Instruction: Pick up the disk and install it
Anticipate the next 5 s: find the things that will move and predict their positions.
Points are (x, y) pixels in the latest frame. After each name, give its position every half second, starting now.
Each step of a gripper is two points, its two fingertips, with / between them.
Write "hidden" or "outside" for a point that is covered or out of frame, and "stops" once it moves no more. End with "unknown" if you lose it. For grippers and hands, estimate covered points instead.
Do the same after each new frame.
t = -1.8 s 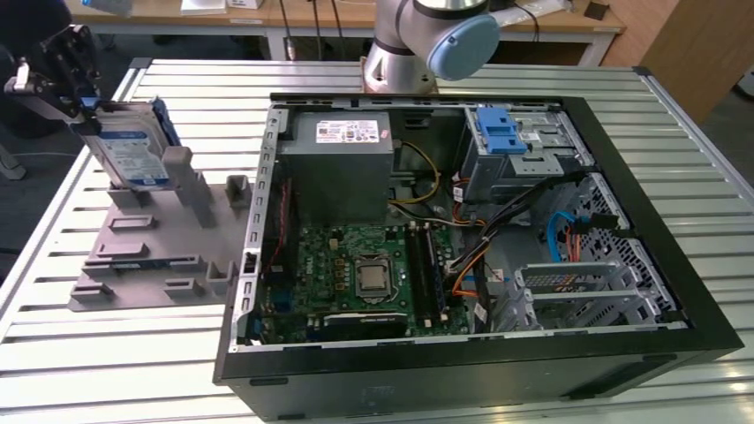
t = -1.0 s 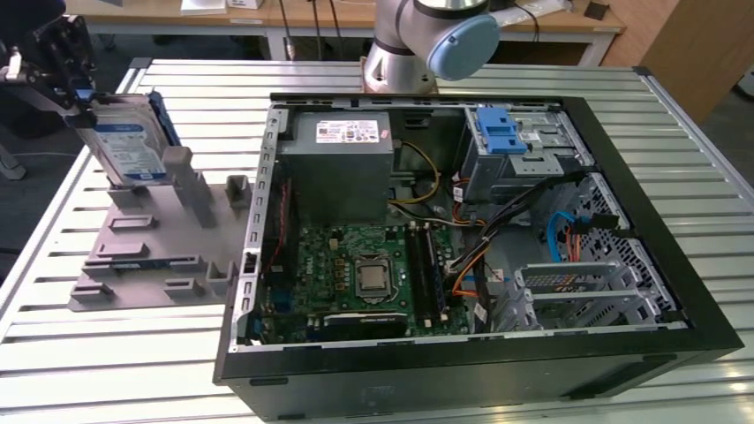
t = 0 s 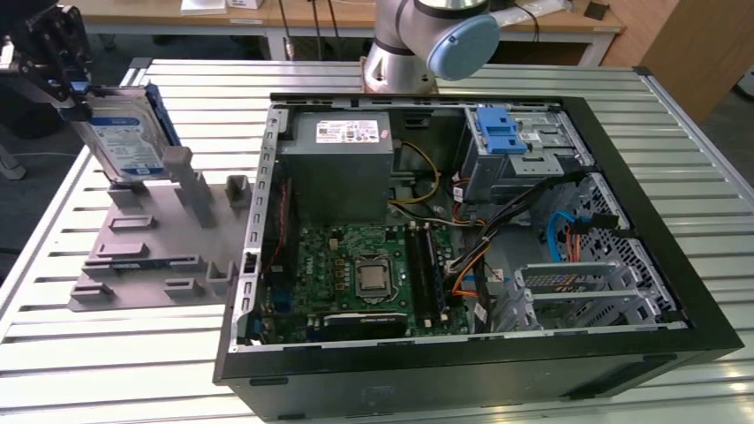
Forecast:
hard disk in blue caddy: (128, 132) (126, 127) (124, 124) (122, 121) (120, 118) (119, 115) (117, 111) (116, 108) (114, 105) (113, 102) (111, 97)
gripper: (93, 108)/(85, 122) (91, 104)/(82, 118) (88, 99)/(79, 112) (86, 95)/(77, 109) (83, 91)/(74, 105) (81, 88)/(72, 102) (79, 85)/(70, 99) (78, 82)/(68, 96) (75, 78)/(66, 92) (73, 74)/(63, 88) (70, 70)/(60, 84)

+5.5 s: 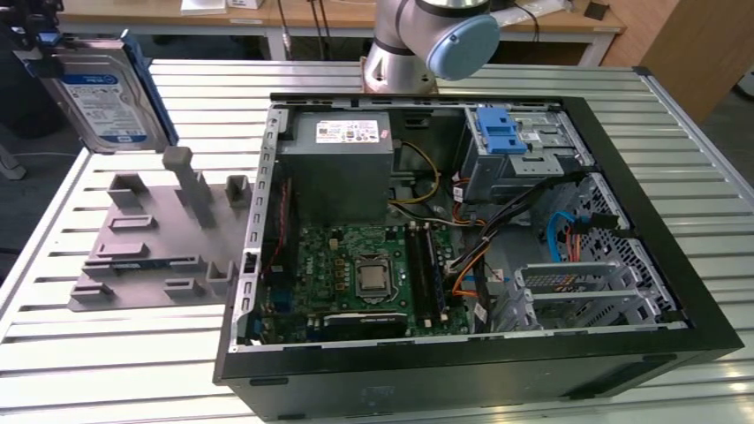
hard disk in blue caddy: (108, 93) (105, 88) (102, 82) (98, 76) (95, 69) (91, 62) (88, 57) (84, 51) (80, 44) (76, 38) (73, 31)
gripper: (67, 65)/(57, 79) (64, 60)/(53, 73) (60, 53)/(49, 67) (56, 46)/(45, 60) (50, 37)/(39, 51) (46, 30)/(34, 43) (41, 22)/(29, 36) (38, 16)/(25, 29) (34, 9)/(21, 22) (30, 2)/(17, 15) outside/(10, 6)

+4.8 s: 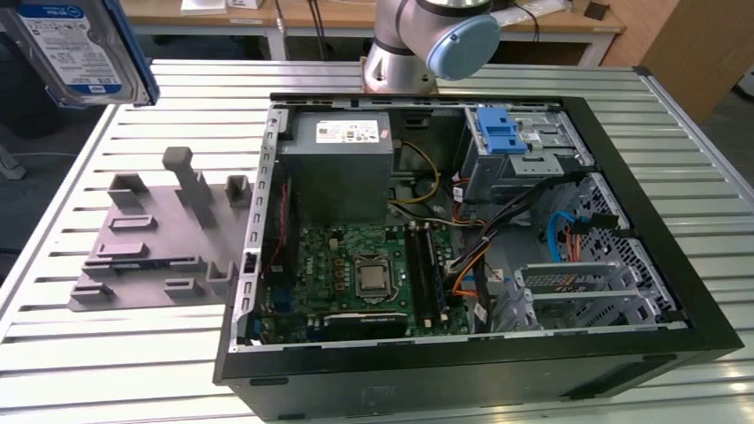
hard disk in blue caddy: (74, 34) (70, 27) (66, 21) (63, 17) (61, 19) (58, 18) (54, 15) (50, 14) (45, 18) (42, 23) (44, 27)
gripper: outside/(13, 10) outside outside outside outside outside outside outside outside outside outside

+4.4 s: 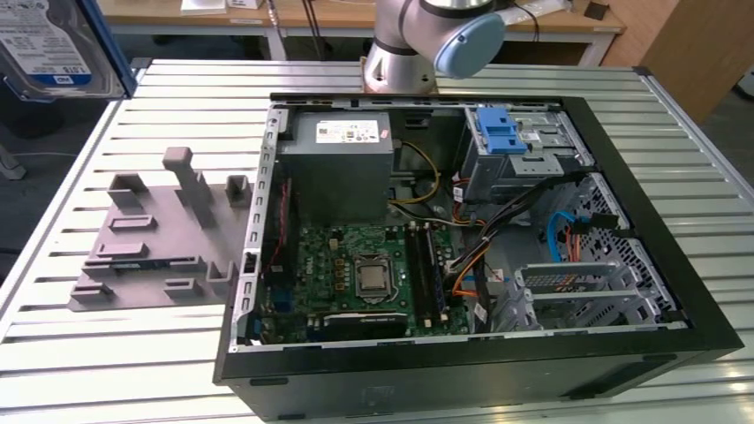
hard disk in blue caddy: (41, 22) (44, 27) (46, 31) (49, 35) (53, 40) (58, 45) (64, 48) (72, 51) (81, 53) (91, 56) (103, 58)
gripper: outside outside outside outside outside outside outside outside outside outside/(9, 17) (42, 2)/(25, 19)

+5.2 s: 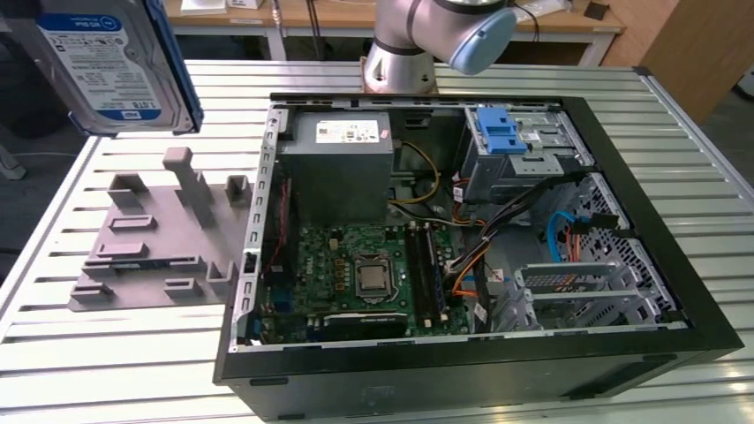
hard disk in blue caddy: (108, 59) (119, 60) (129, 61) (140, 61) (151, 62) (160, 62) (165, 62) (170, 63) (176, 64) (182, 64) (190, 64)
gripper: (48, 3)/(32, 20) (59, 3)/(43, 21) (71, 4)/(56, 21) (83, 5)/(69, 22) (97, 6)/(84, 23) (105, 7)/(93, 24) (111, 8)/(99, 25) (117, 8)/(105, 26) (122, 9)/(111, 26) (129, 10)/(118, 27) (139, 10)/(128, 28)

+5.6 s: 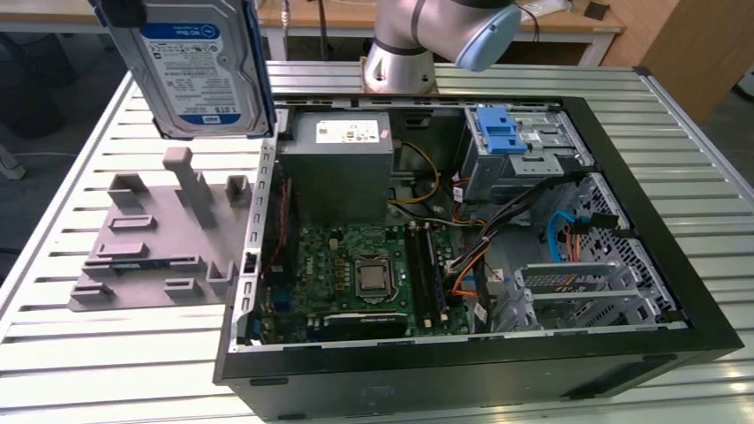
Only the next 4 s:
hard disk in blue caddy: (197, 65) (203, 65) (208, 65) (213, 65) (220, 66) (228, 66) (236, 66) (242, 67) (246, 67)
gripper: (145, 11)/(135, 28) (151, 11)/(141, 29) (157, 12)/(148, 29) (164, 12)/(155, 29) (172, 13)/(163, 30) (179, 13)/(171, 30) (188, 14)/(180, 31) (195, 14)/(188, 32) (201, 15)/(194, 32)

